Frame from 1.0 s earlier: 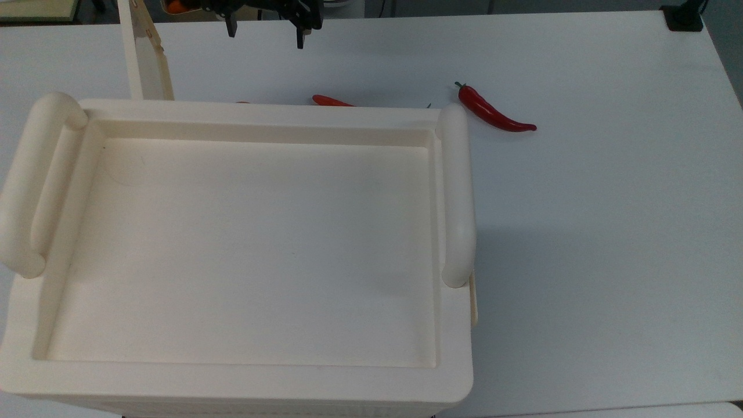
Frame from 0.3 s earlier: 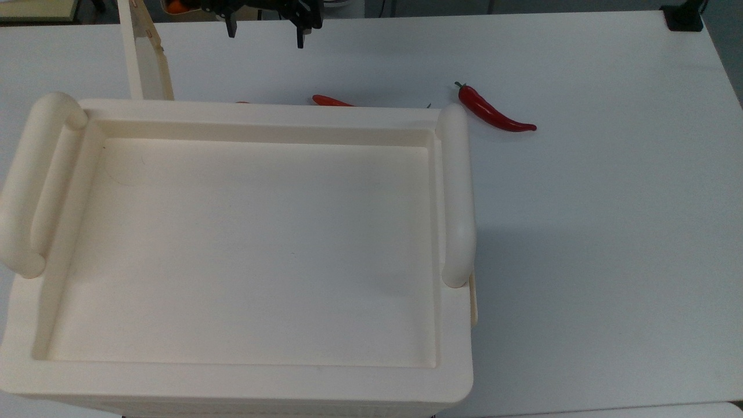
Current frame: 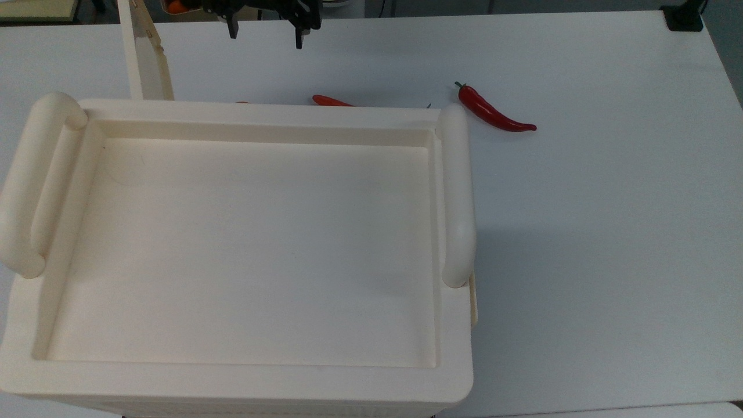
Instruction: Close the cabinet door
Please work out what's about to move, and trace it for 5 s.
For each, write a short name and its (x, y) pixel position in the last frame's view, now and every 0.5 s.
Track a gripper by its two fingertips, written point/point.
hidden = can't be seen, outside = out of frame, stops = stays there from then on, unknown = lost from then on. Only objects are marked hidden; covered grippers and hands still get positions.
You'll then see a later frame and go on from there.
cream cabinet door: (151, 77) (151, 77) (151, 77) (151, 77) (151, 77) (151, 77) (172, 76) (234, 109) (272, 130) hidden hidden
gripper: (241, 38)/(300, 46) (261, 46)/(282, 49) (262, 44)/(263, 45) (203, 2)/(203, 2) outside outside (136, 27)/(136, 27) (205, 62)/(205, 62) (232, 115)/(233, 115) (233, 115)/(234, 115) (278, 106)/(279, 106)

